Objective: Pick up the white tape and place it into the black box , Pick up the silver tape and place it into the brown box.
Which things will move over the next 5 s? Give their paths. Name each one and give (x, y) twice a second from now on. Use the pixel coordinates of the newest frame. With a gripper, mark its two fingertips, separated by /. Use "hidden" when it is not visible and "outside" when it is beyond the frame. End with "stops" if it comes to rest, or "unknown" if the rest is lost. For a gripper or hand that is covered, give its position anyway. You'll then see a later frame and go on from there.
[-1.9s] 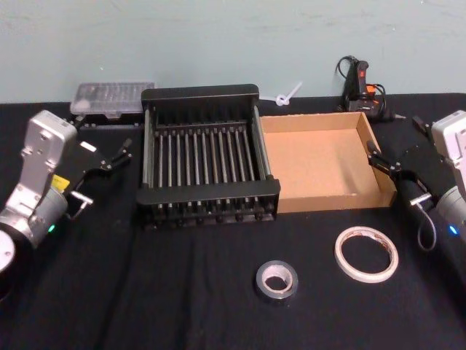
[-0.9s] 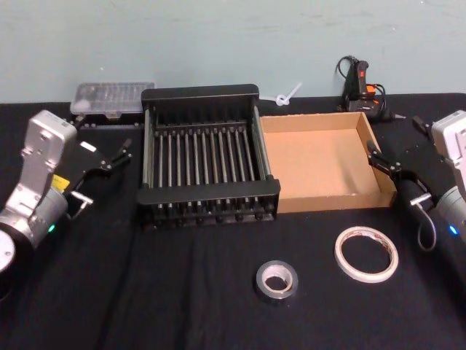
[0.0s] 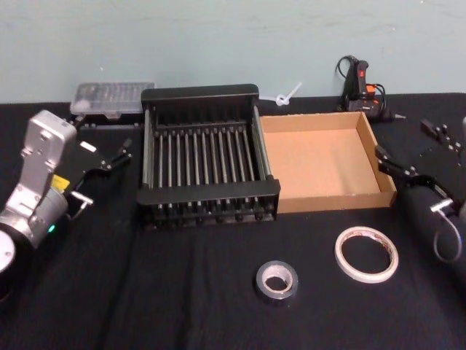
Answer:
robot's right gripper: (379, 147)/(422, 125) (383, 194)/(423, 171) (370, 232)/(408, 209) (363, 243)/(399, 221) (359, 246)/(394, 226) (358, 246)/(394, 227) (359, 246)/(394, 227) (358, 245)/(393, 226) (358, 245)/(392, 226) (358, 245)/(392, 226) (363, 242)/(387, 229)

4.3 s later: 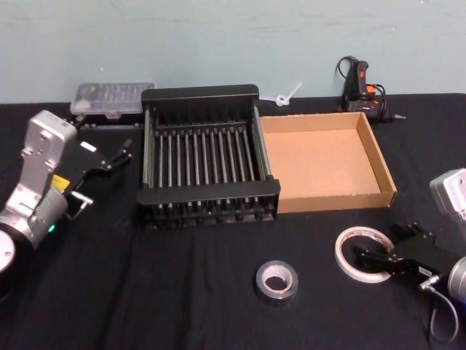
white tape roll: (366, 254) (365, 255) (364, 256) (361, 256) (360, 255) (349, 231) (336, 201) (323, 171) (292, 154) (266, 146) (245, 143)
robot's right gripper: (358, 245)/(393, 226) (360, 244)/(389, 228) (368, 239)/(382, 232) (375, 237)/(379, 235) (375, 237)/(379, 235) (368, 222)/(372, 220) (355, 187)/(360, 185) (341, 155)/(345, 153) (308, 135)/(312, 133) (279, 124)/(283, 122) (257, 123)/(261, 120)

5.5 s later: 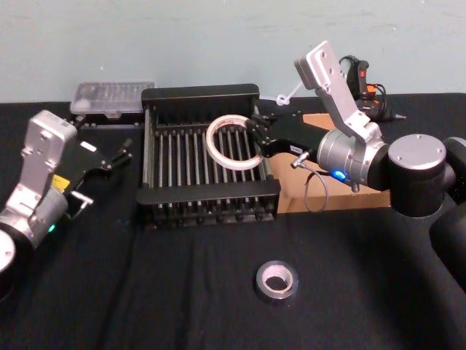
white tape roll: (235, 142) (237, 152) (234, 180) stops
robot's right gripper: (248, 122)/(252, 120) (247, 123)/(253, 118) (238, 128)/(258, 113) (233, 133)/(265, 109) (243, 130)/(276, 106) (282, 152)/(316, 128) (293, 214)/(325, 184) (283, 261)/(310, 227) (276, 274)/(302, 240) (272, 277)/(298, 244) (270, 278)/(296, 245)

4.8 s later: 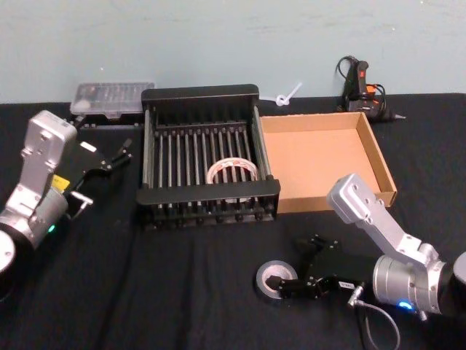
silver tape roll: (277, 282) (277, 282) (277, 282) (279, 281) (280, 280) (284, 276) (301, 237) (319, 187) (325, 169) (328, 160) (328, 172)
robot's right gripper: (271, 278)/(296, 245) (270, 278)/(295, 246) (271, 276)/(294, 247) (277, 268)/(289, 254) (282, 264)/(287, 258) (285, 261)/(289, 255) (304, 224)/(309, 219) (327, 170)/(333, 167) (334, 148)/(340, 146) (335, 148)/(341, 145) (329, 150)/(343, 144)

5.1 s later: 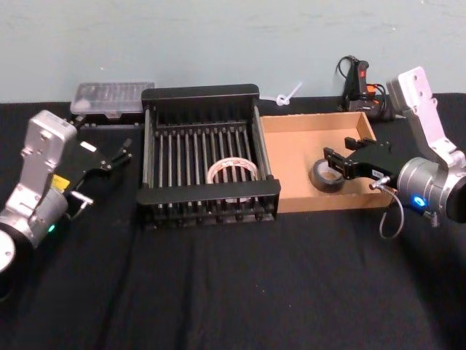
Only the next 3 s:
robot's right gripper: (327, 151)/(345, 143) (319, 154)/(352, 139) (327, 136)/(366, 122) (348, 117)/(394, 104) (352, 123)/(398, 110) stops

